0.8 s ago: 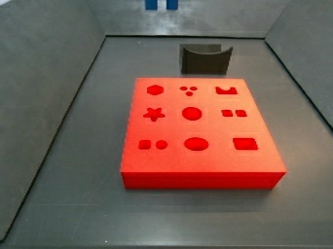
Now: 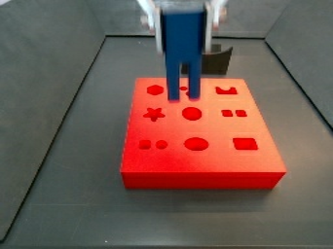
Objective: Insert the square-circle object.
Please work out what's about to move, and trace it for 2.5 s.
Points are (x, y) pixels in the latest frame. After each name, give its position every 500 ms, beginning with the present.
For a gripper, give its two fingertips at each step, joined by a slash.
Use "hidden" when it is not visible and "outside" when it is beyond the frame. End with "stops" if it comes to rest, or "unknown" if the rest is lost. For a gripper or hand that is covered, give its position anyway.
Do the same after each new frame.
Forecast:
blue square-circle peg: (183, 51) (175, 80) (161, 100) (153, 111) (152, 119) (155, 123)
robot gripper: (160, 53)/(208, 53) (154, 84)/(197, 83) (140, 104)/(181, 103) (133, 115)/(172, 114) (132, 123)/(170, 122) (137, 126)/(173, 125)

